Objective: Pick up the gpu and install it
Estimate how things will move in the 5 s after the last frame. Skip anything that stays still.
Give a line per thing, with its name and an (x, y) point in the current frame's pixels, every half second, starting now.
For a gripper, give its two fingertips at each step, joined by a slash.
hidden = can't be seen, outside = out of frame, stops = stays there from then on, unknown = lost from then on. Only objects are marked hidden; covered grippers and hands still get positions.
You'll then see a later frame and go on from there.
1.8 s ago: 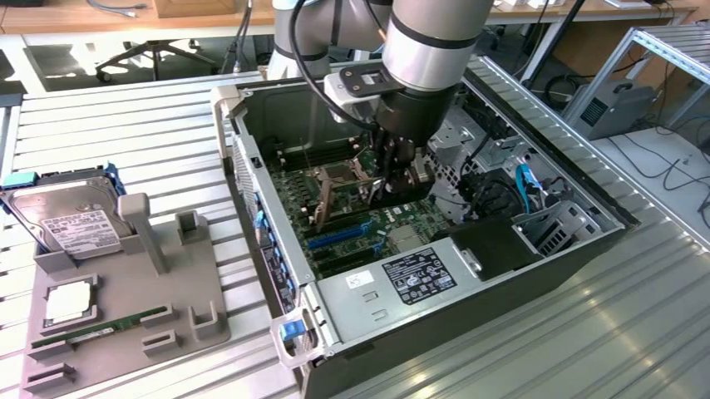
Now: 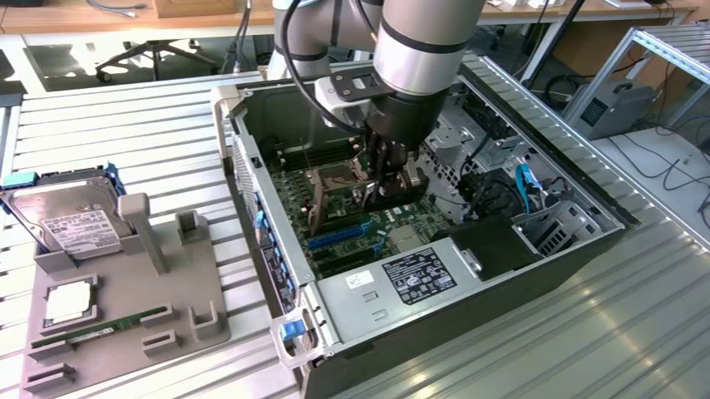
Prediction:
graphics card: (368, 202) (366, 203) (363, 204) (360, 206) (358, 208) (356, 209) (354, 211) (352, 212) stops
gripper: (374, 186)/(379, 196) (370, 188)/(375, 198) (368, 189)/(373, 199) (365, 191)/(369, 201) (361, 193)/(366, 203) (358, 194)/(363, 204) (357, 196)/(361, 206) (356, 197)/(360, 207) stops

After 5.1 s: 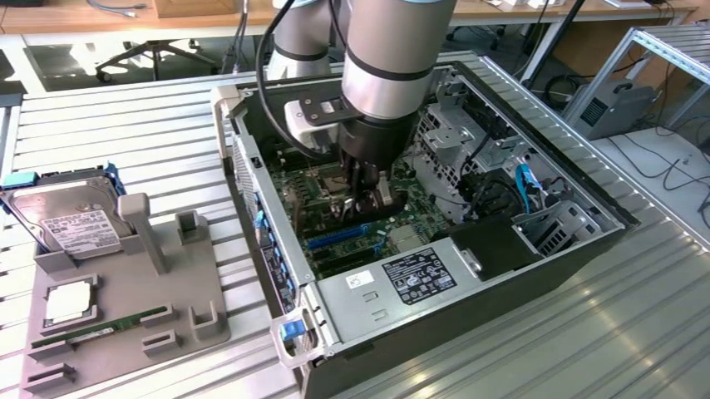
graphics card: (349, 216) (348, 218) (347, 220) (347, 220) (346, 220) (343, 221) (338, 225) stops
gripper: (353, 201)/(358, 211) (352, 204)/(357, 214) (352, 206)/(356, 216) (351, 205)/(355, 215) (350, 205)/(354, 215) (349, 205)/(354, 214) (339, 209)/(343, 218) stops

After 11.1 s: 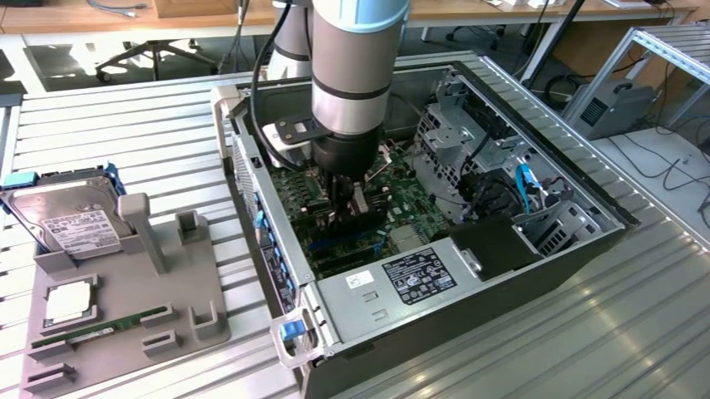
gripper: (335, 214)/(340, 223) (335, 215)/(340, 224) (335, 215)/(340, 224) (334, 213)/(341, 225) (333, 210)/(342, 227) (334, 205)/(343, 222) (335, 199)/(343, 216) (335, 194)/(344, 211) (342, 198)/(344, 201) (355, 196)/(355, 197) (362, 195)/(362, 195)

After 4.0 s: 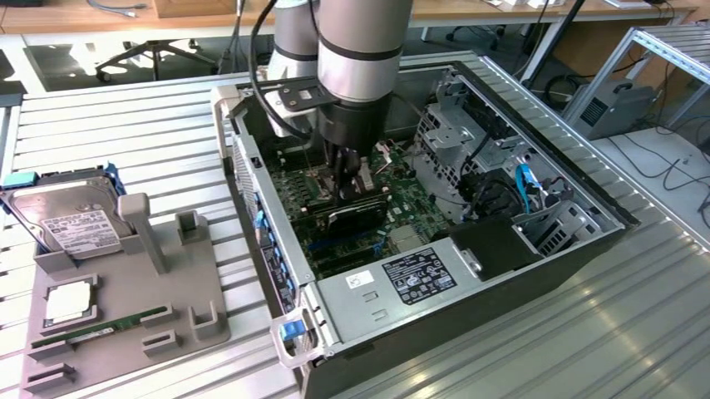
gripper: (342, 198)/(344, 201) (355, 196)/(355, 197) (362, 195)/(362, 195) (362, 195)/(362, 195) (362, 195)/(362, 195) (357, 196)/(357, 196) (344, 199)/(345, 200) (335, 204)/(335, 204) (329, 207)/(330, 207) (322, 208)/(323, 209) (317, 210)/(317, 211)

